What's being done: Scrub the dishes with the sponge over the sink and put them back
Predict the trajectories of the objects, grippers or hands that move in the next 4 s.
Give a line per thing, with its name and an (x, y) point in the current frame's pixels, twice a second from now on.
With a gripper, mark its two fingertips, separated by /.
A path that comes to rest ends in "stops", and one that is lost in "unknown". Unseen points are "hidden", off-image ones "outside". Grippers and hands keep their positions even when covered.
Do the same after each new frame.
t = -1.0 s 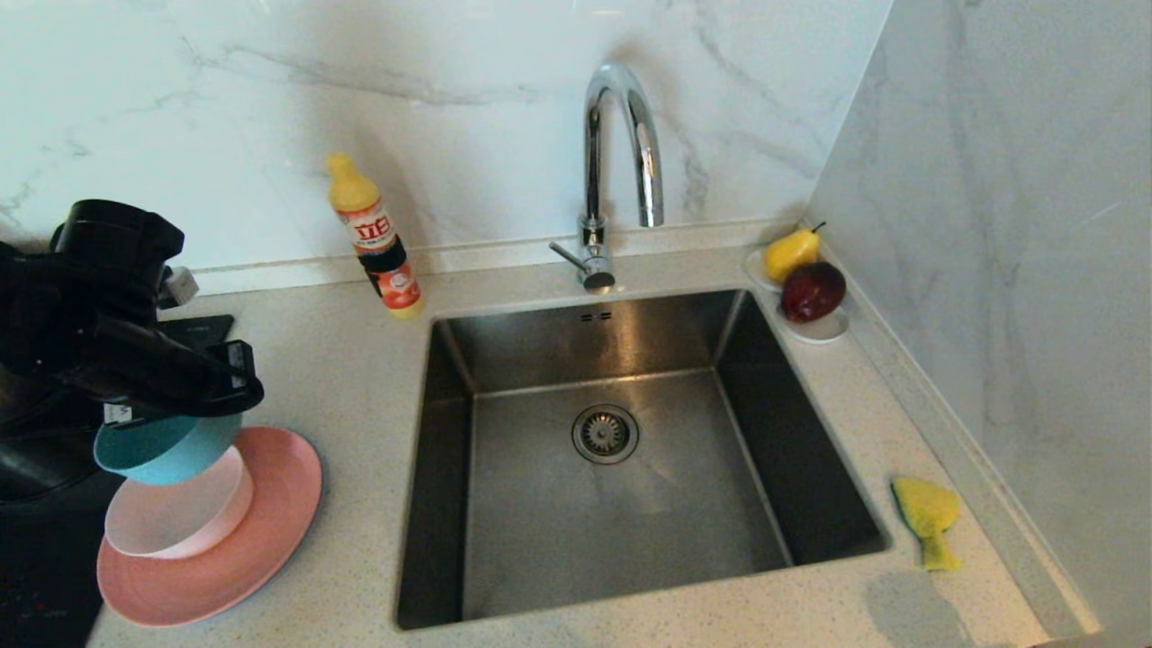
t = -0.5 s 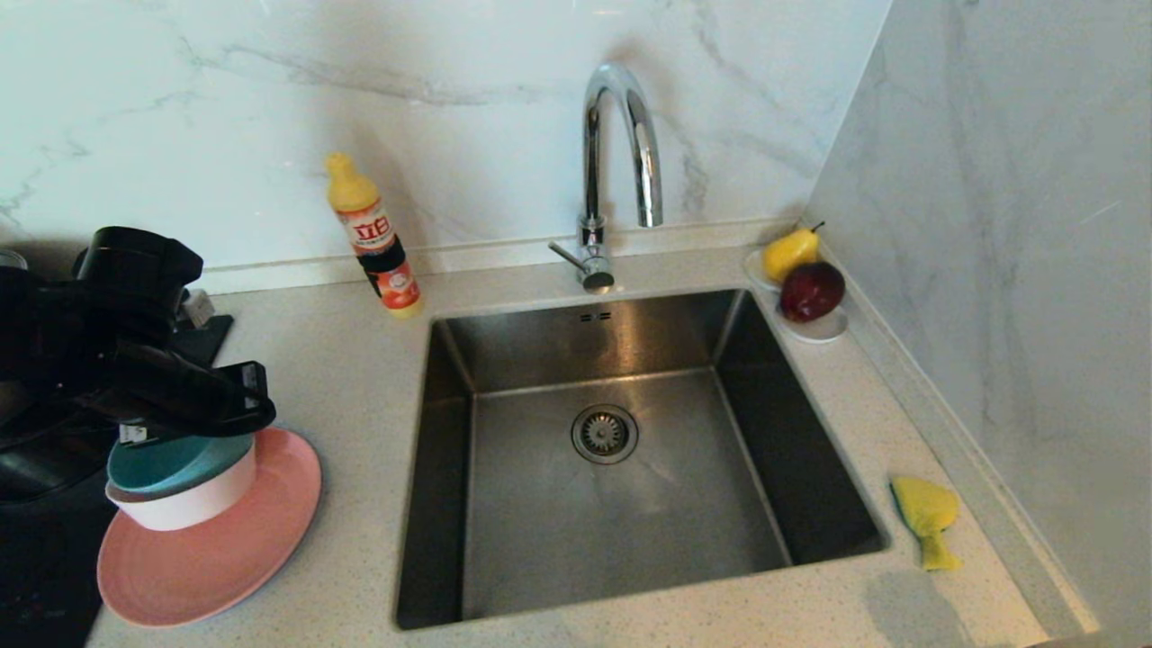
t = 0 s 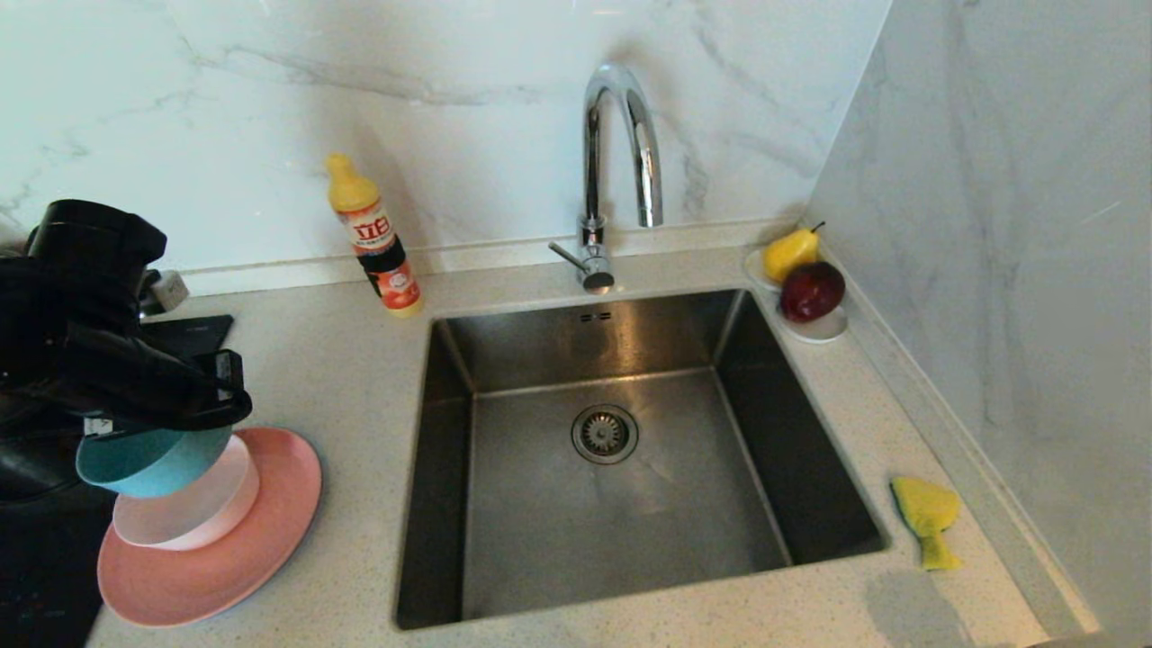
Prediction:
teal bowl: (155, 446) (149, 478) (158, 484) (178, 484) stops
robot's left gripper: (217, 415)/(220, 415) (216, 449)/(219, 448) (216, 453)/(225, 451) (185, 427)/(258, 408) (200, 296)/(238, 282) (261, 224)/(262, 223) (135, 273)/(137, 273) outside outside

